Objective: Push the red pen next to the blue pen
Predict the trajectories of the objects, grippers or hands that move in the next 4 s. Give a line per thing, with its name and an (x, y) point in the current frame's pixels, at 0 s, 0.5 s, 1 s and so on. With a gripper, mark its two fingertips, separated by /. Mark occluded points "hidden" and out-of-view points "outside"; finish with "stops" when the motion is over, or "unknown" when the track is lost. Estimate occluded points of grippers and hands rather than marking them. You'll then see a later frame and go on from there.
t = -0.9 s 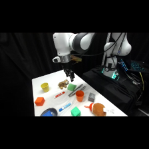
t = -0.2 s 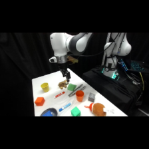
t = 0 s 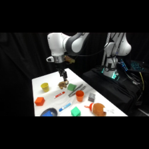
red pen: (60, 95) (60, 95) (60, 95) (60, 95) (60, 95) (60, 95) (60, 96) (64, 102) (69, 108)
blue pen: (65, 107) (65, 107) (65, 107) (65, 107) (65, 107) (65, 107) (65, 107) (67, 109) (69, 111)
yellow cup: (45, 87) (45, 87) (45, 87) (45, 87) (45, 87) (45, 87) (45, 87) (46, 90) (47, 96)
orange cube: (40, 101) (40, 101) (40, 101) (40, 101) (40, 101) (40, 101) (40, 101) (40, 103) (42, 106)
black robot gripper: (64, 81)/(66, 81) (59, 81)/(60, 81) (56, 84)/(58, 83) (57, 88)/(59, 88) (58, 91)/(59, 91) (58, 93)/(60, 93) (59, 95)/(61, 95) (62, 102)/(63, 102) (66, 112)/(68, 111)

